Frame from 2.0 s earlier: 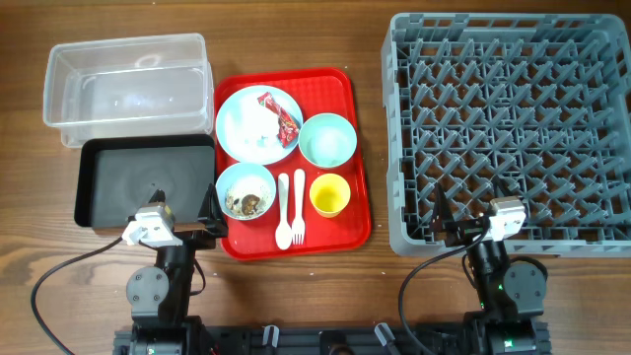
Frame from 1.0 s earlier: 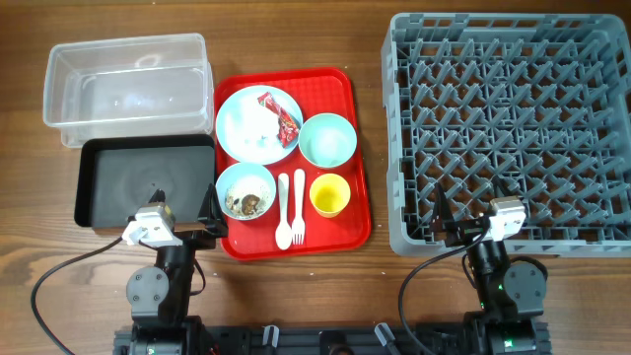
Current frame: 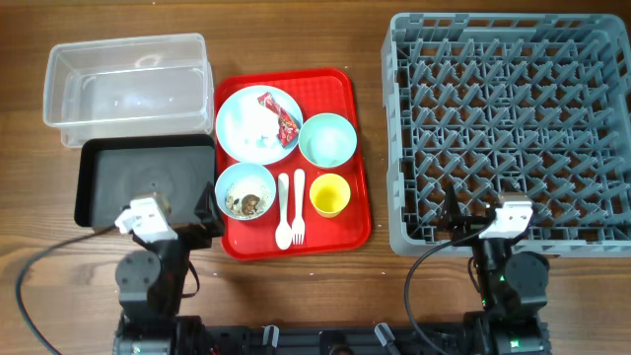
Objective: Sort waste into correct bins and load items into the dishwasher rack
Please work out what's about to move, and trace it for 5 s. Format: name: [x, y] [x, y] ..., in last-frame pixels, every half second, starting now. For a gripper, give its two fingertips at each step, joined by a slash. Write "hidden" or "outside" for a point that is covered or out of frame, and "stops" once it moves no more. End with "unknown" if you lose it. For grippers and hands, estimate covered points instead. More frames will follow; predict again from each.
crumpled white napkin: [257, 123] [257, 123] [257, 123] [258, 123] [259, 124] hidden hidden [154, 112] [154, 112] [154, 112] hidden
red snack wrapper: [280, 118] [280, 118] [280, 118] [280, 118] [280, 118] [280, 118] [280, 119] [281, 120] [255, 92] [179, 88] hidden
robot's left gripper: [160, 192]/[209, 185] [160, 158]/[210, 144] [166, 131]/[215, 116] [219, 118]/[253, 110] [256, 123]/[256, 123] [175, 72]/[181, 70] [208, 89]/[240, 79] [264, 122]/[295, 113] [267, 109]/[267, 109] [141, 84]/[160, 68] [255, 153]/[273, 149]
robot's right gripper: [450, 183]/[504, 183] [453, 164]/[509, 163] [446, 153]/[501, 151] stops

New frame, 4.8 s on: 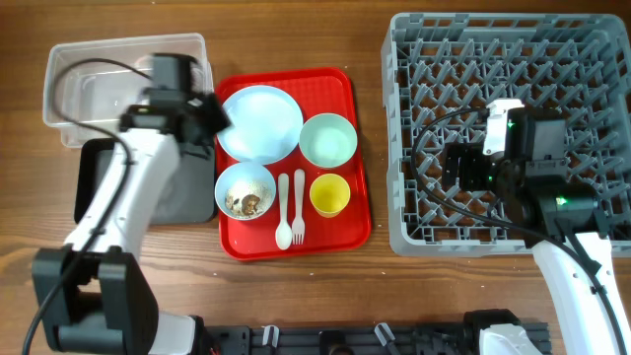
light blue bowl: [246, 191] [246, 191] [230, 176] [195, 158] [182, 151] [175, 149] [186, 145] [237, 120] [264, 118] stops
rice and food scraps: [247, 199] [247, 199] [233, 184] [191, 165] [177, 175] [173, 186] stops
yellow cup: [329, 194] [329, 194] [329, 194] [329, 194] [329, 194] [329, 194] [329, 194] [329, 194] [330, 189] [334, 162] [349, 126]
robot's left gripper: [206, 128]/[228, 118] [268, 183]/[286, 181] [273, 188]/[273, 188] [204, 142]/[204, 142] [179, 143]/[179, 143] [159, 129]/[159, 129] [158, 128]/[158, 128] [264, 109]/[264, 109] [270, 129]/[295, 128] [315, 192]/[315, 192] [342, 102]/[342, 102]
robot's right gripper: [446, 153]/[501, 151] [446, 153]/[501, 151] [446, 154]/[501, 152] [446, 154]/[501, 152] [446, 154]/[501, 152] [446, 154]/[501, 152] [446, 154]/[501, 153] [446, 154]/[501, 152] [445, 155]/[500, 153] [445, 155]/[500, 153] [376, 135]/[402, 110]

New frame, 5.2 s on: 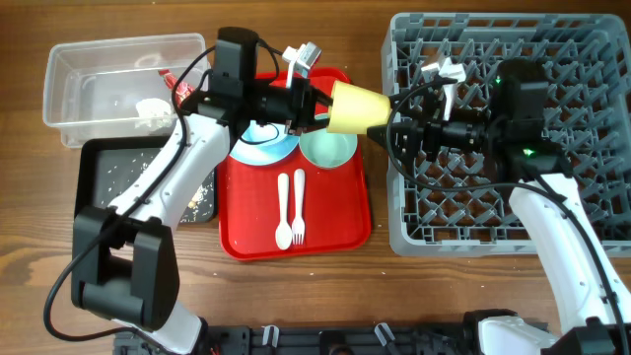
yellow cup: [358, 108] [371, 115] [476, 159] [501, 186] [500, 187] [500, 187] [500, 187] [500, 187] hidden hidden [500, 187]
mint green bowl: [327, 140] [327, 140] [327, 140] [327, 140] [328, 140] [330, 139] [370, 94] [446, 37] [453, 35] [420, 65] [417, 68]
robot's left gripper: [352, 117]/[352, 117] [357, 125]/[364, 120] [224, 139]/[255, 126] [221, 138]/[254, 126] [199, 151]/[236, 133] [195, 151]/[234, 132] [195, 150]/[234, 131] [195, 149]/[234, 130] [195, 149]/[234, 130] [194, 148]/[235, 128] [146, 171]/[181, 138]
robot's right gripper: [369, 132]/[385, 102] [371, 130]/[382, 114] [503, 172]/[536, 187] [478, 168]/[523, 191] [360, 115]/[399, 105] [348, 145]/[355, 144] [437, 42]/[438, 42] outside [461, 37]/[461, 37] [396, 85]/[430, 72] [279, 119]/[303, 112]

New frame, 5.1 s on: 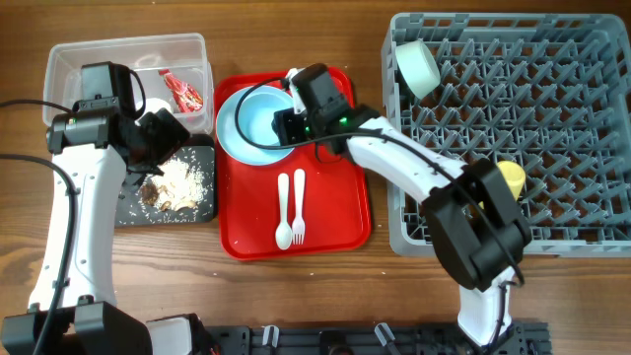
light blue bowl: [264, 118] [313, 71] [403, 50] [512, 50] [507, 38] [505, 46] [505, 49] [486, 51] hidden hidden [484, 52]
robot's right gripper: [276, 124]/[298, 118] [293, 124]/[294, 124] [541, 8]/[541, 8] [528, 45]/[528, 45] [532, 29]/[532, 28] [518, 33]/[518, 33] [524, 40]/[524, 40] [480, 46]/[487, 43] [479, 69]/[510, 65] [399, 103]/[427, 98] [296, 196]/[324, 192]

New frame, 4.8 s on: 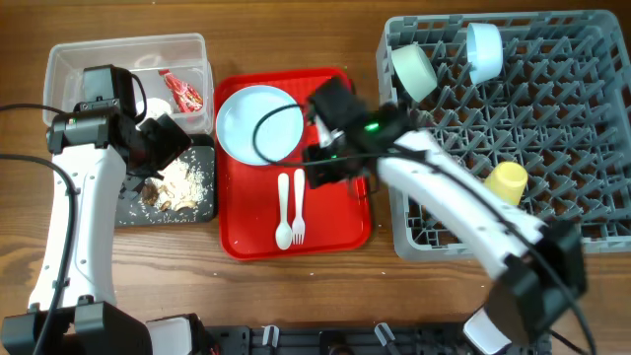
white plastic fork: [299, 207] [307, 207] [349, 176] [373, 168] [398, 160] [413, 155] stops
white plastic spoon: [284, 212] [284, 212] [284, 212] [284, 212] [284, 212] [306, 204] [362, 183] [407, 166] hidden [407, 166] [407, 166]
light blue plate: [259, 124] [259, 124] [259, 124] [259, 124] [259, 124] [259, 124] [259, 124] [260, 127] [265, 144] [384, 90] [493, 98]
robot's left gripper: [145, 180]/[182, 146] [144, 180]/[183, 145] [144, 180]/[183, 145] [144, 179]/[182, 145] [144, 179]/[182, 144] [110, 192]/[146, 151] [121, 184]/[156, 144] [140, 173]/[178, 136] stops
robot's right gripper: [308, 174]/[336, 167] [300, 206]/[316, 205] [344, 174]/[345, 174] [413, 149]/[425, 149] [284, 188]/[304, 183] [289, 213]/[291, 213] [409, 139]/[411, 139] [366, 111]/[388, 111] [297, 135]/[308, 133] [421, 76]/[421, 76] [554, 102]/[555, 102]

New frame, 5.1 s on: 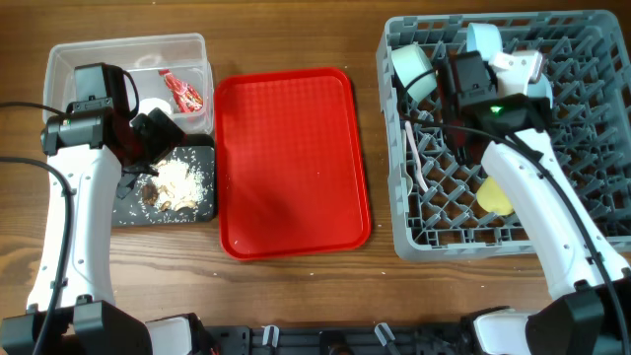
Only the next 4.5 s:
light blue plate: [513, 104] [481, 118] [483, 128] stops
robot's left gripper: [136, 174]/[175, 138] [136, 174]/[175, 138] [178, 146]/[224, 125] [187, 192]/[238, 183] [184, 196]/[235, 189] [184, 197]/[235, 189] [184, 197]/[235, 190] [182, 200]/[233, 192] [184, 186]/[234, 192] [185, 185]/[236, 194]
robot's right gripper: [550, 116]/[551, 116] [501, 126]/[507, 126] [411, 107]/[463, 100] [416, 175]/[465, 174] [414, 177]/[463, 177] [459, 173]/[514, 172] [448, 181]/[502, 178] stops

